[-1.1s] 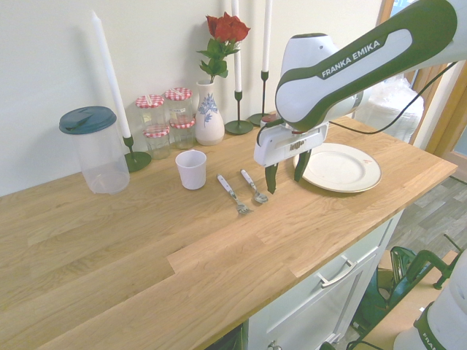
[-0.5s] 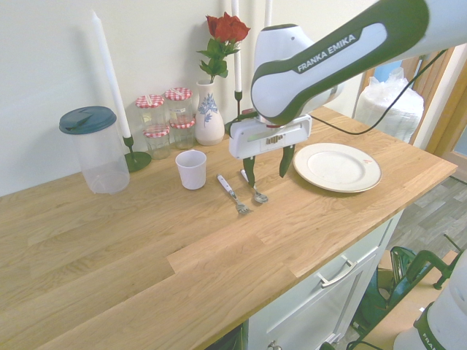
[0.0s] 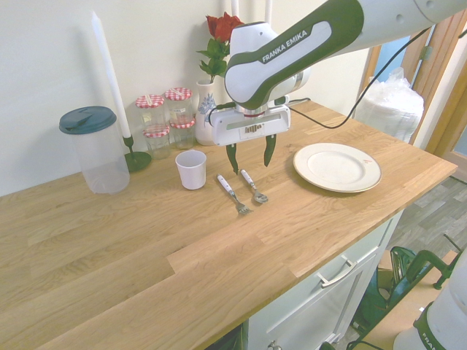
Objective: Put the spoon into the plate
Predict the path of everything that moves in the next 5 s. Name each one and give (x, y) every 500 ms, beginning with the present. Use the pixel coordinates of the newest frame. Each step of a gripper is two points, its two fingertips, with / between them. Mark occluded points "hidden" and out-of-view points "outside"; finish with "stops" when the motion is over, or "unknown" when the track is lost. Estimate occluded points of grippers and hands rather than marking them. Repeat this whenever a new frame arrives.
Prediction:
white-handled spoon: (254, 187) (254, 187) (254, 187) (254, 187) (254, 187) (254, 188) (253, 187) (251, 178) (283, 167) (325, 156) (340, 157)
robot gripper: (237, 174)/(266, 166) (236, 180)/(263, 173) (236, 184)/(263, 175) (235, 186)/(262, 177) (237, 185)/(257, 178) (240, 183)/(250, 179) (240, 179)/(246, 177) (238, 171)/(244, 169) (271, 160)/(277, 158) (312, 149)/(318, 147) (327, 150)/(334, 149)

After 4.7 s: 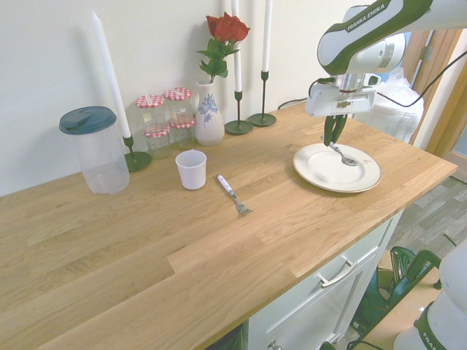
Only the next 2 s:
white-handled spoon: (340, 153) (340, 160) (336, 163) stops
robot gripper: (327, 147)/(333, 144) (327, 153)/(334, 152) (325, 156)/(331, 154) stops

